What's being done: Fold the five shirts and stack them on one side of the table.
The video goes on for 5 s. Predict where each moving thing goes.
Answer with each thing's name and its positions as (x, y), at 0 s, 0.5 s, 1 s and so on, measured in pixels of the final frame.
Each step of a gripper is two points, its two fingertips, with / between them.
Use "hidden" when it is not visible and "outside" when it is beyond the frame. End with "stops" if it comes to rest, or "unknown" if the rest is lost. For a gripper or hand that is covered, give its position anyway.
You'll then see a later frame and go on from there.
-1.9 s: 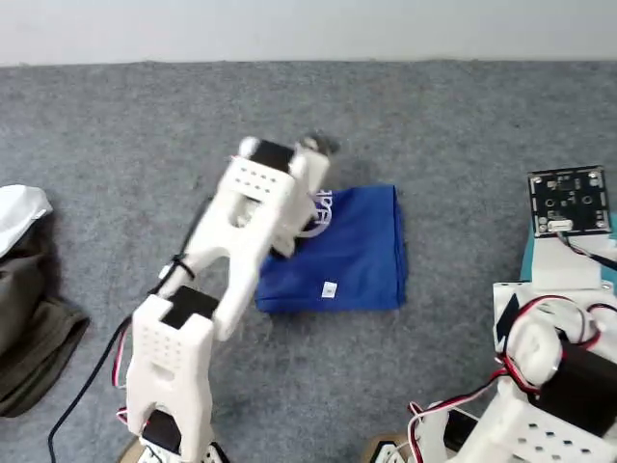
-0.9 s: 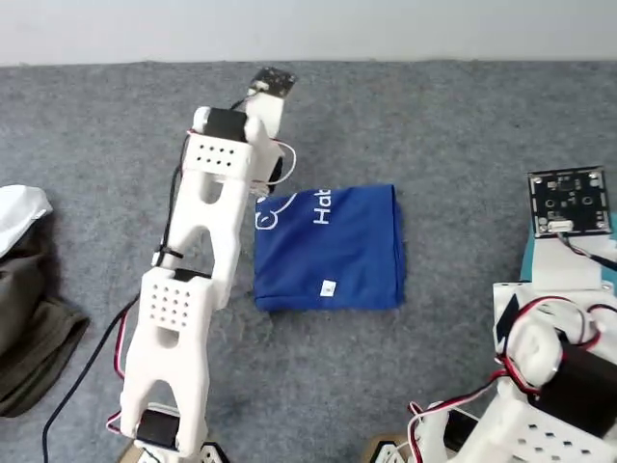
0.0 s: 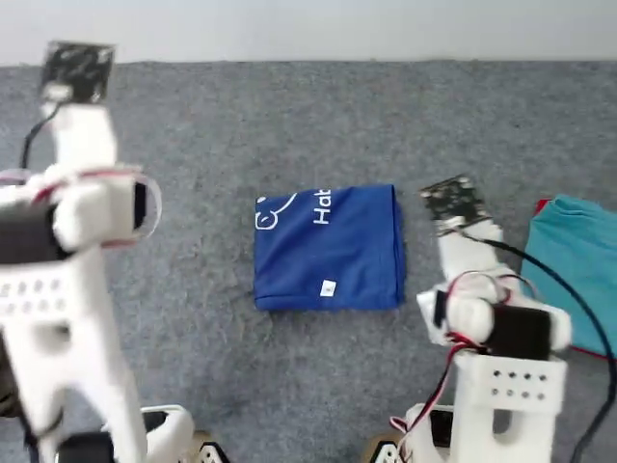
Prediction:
blue printed shirt: (329, 250) (329, 250) (329, 250) (330, 250) (354, 257) (373, 257) (377, 250) (381, 243) (382, 241) stops
left gripper: (116, 157)/(130, 159) (77, 230)/(91, 229) (51, 279)/(64, 276) stops
right gripper: (448, 282)/(466, 277) (410, 251)/(433, 245) (372, 234)/(402, 228) (361, 238)/(388, 229) (388, 239)/(404, 227) (403, 233)/(417, 224) (402, 224)/(419, 218) (401, 214)/(421, 213) (397, 211)/(418, 214) (392, 210)/(413, 216) (391, 210)/(407, 216)

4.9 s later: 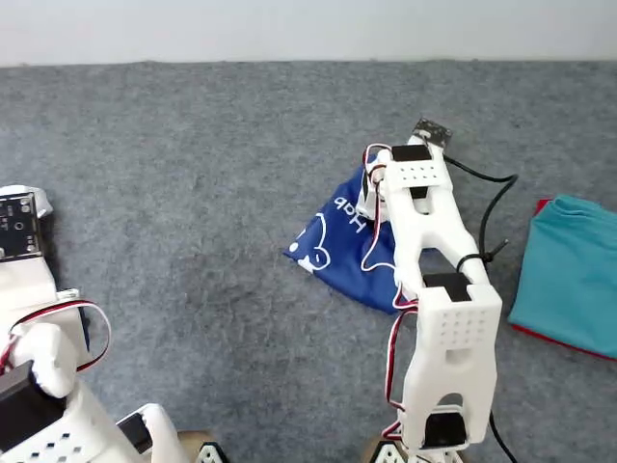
blue printed shirt: (382, 237) (410, 242) (493, 247) (549, 255) (570, 266) (583, 273) stops
left gripper: (47, 282)/(60, 279) (47, 282)/(60, 279) (47, 282)/(60, 279) (47, 282)/(60, 279) (47, 282)/(60, 279) (47, 282)/(60, 279) (47, 282)/(60, 279) (47, 282)/(60, 279) (46, 280)/(59, 278) (34, 286)/(51, 287) (12, 297)/(45, 305)
right gripper: (389, 209)/(410, 218) (416, 203)/(426, 204) (509, 200)/(520, 202) (572, 212)/(582, 214) (590, 227)/(600, 231) (596, 239)/(609, 243) (586, 244)/(604, 247) (575, 249)/(599, 250) (578, 249)/(603, 251) (580, 261)/(601, 264) (557, 291)/(573, 291)

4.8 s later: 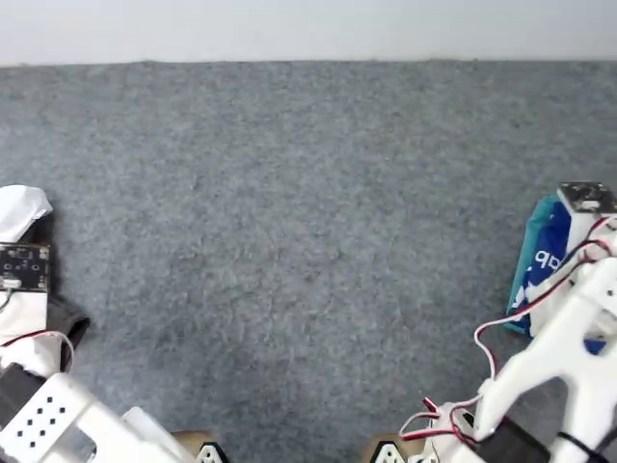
dark olive printed shirt: (21, 326) (21, 326) (18, 305) (15, 283) (24, 256) (82, 181) (177, 198) (214, 230) (229, 249) stops
left gripper: (17, 299)/(40, 302) (3, 295)/(53, 309) (2, 268)/(33, 277) (0, 241)/(14, 246) (0, 177)/(6, 180) (60, 34)/(74, 37) (161, 53)/(208, 74) (173, 77)/(274, 126) (72, 157)/(128, 181) outside outside
right gripper: (562, 287)/(580, 287) (549, 298)/(562, 298) (548, 298)/(561, 298) (547, 298)/(560, 298) (547, 298)/(559, 298) (547, 298)/(559, 298) (542, 299)/(555, 299) (535, 301)/(547, 300) (476, 296)/(491, 291) (404, 285)/(419, 276) (332, 272)/(346, 261)

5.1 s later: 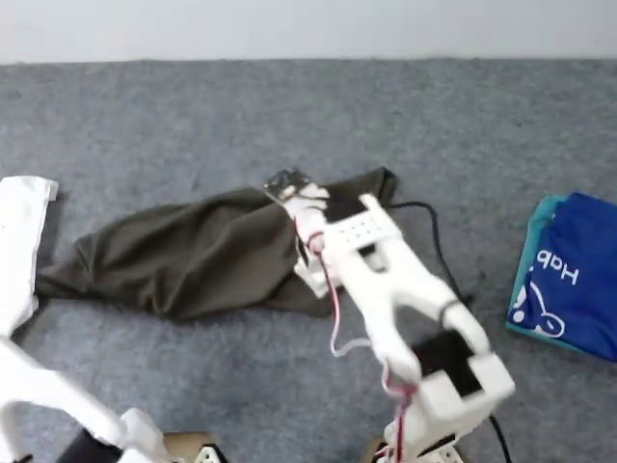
dark olive printed shirt: (231, 253) (236, 229) (237, 225) stops
right gripper: (318, 270)/(332, 258) (310, 207)/(322, 198) (310, 201)/(325, 187) (300, 237)/(313, 221) (305, 212)/(319, 195) (307, 205)/(321, 189) (303, 222)/(319, 206) (310, 185)/(327, 170) (303, 241)/(319, 223) (303, 246)/(314, 234) (310, 245)/(317, 237)

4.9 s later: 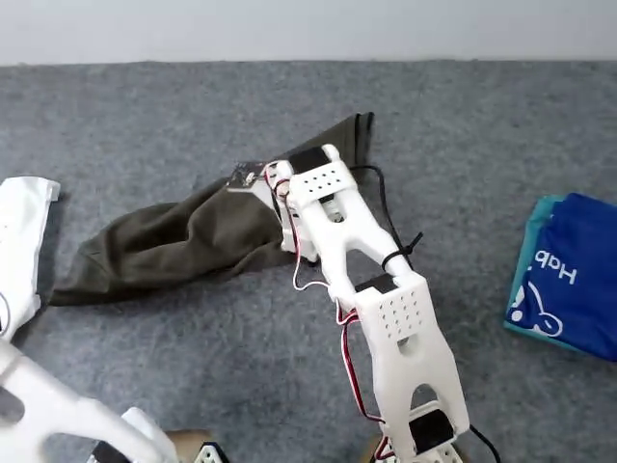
dark olive printed shirt: (238, 221) (249, 222) (279, 246) (280, 248) (276, 241) (273, 236) (273, 235) (273, 235) (276, 233) (281, 223) (270, 188)
left gripper: outside outside (19, 258)/(54, 270) (119, 262)/(152, 280) (143, 231)/(161, 240) (115, 175)/(134, 188) (105, 202)/(134, 228) (117, 282)/(153, 317) (145, 297)/(163, 313) (132, 252)/(141, 259) (58, 165)/(69, 173)
right gripper: (304, 250)/(310, 242) (335, 227)/(343, 219) (417, 289)/(425, 282) (417, 291)/(425, 283) (411, 267)/(419, 259) (410, 246)/(417, 238) (410, 241)/(418, 233) (412, 241)/(419, 233) (408, 239)/(416, 231) (411, 226)/(418, 218) (438, 166)/(449, 157)

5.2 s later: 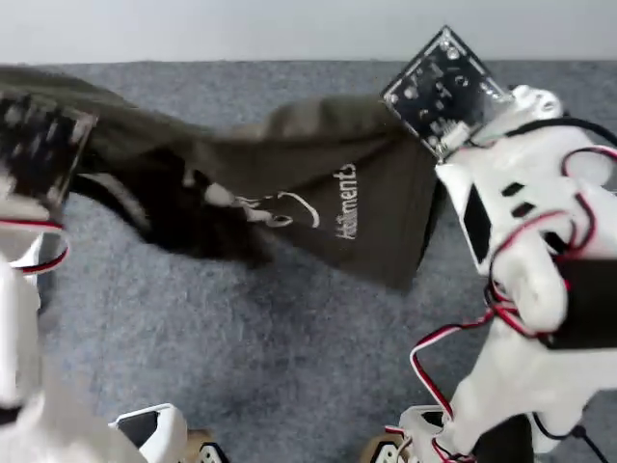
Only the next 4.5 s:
dark olive printed shirt: (265, 174) (260, 168) (251, 171) (253, 231) (236, 318) (244, 310) (248, 289) (247, 291) (247, 288) (247, 286)
left gripper: (29, 130)/(40, 138) (20, 144)/(33, 147) (15, 170)/(29, 170) (14, 230)/(27, 228) (39, 198)/(50, 205) (90, 221)/(100, 229) (91, 227)/(101, 232) (96, 233)/(107, 239) stops
right gripper: (449, 142)/(461, 132) (505, 113)/(517, 103) (548, 102)/(560, 91) (543, 125)/(555, 114) (382, 244)/(389, 236) (345, 218)/(352, 210) (326, 162)/(333, 154) (298, 182)/(306, 174) (294, 180)/(303, 163) (300, 180)/(306, 156)

